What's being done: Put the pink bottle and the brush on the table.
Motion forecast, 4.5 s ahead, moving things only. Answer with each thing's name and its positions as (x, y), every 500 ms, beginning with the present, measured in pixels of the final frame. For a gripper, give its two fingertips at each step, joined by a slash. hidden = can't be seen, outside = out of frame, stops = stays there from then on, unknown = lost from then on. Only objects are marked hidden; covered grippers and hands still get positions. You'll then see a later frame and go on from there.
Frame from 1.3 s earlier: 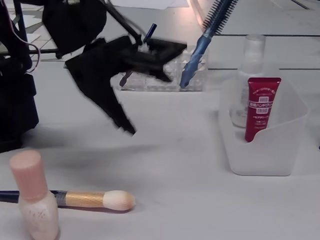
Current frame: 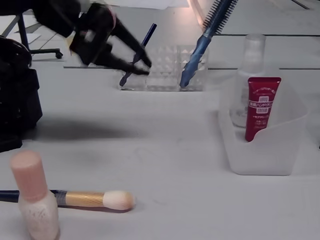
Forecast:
gripper: (148, 78)/(148, 78) (125, 111)/(125, 111) (117, 119)/(117, 119) stops

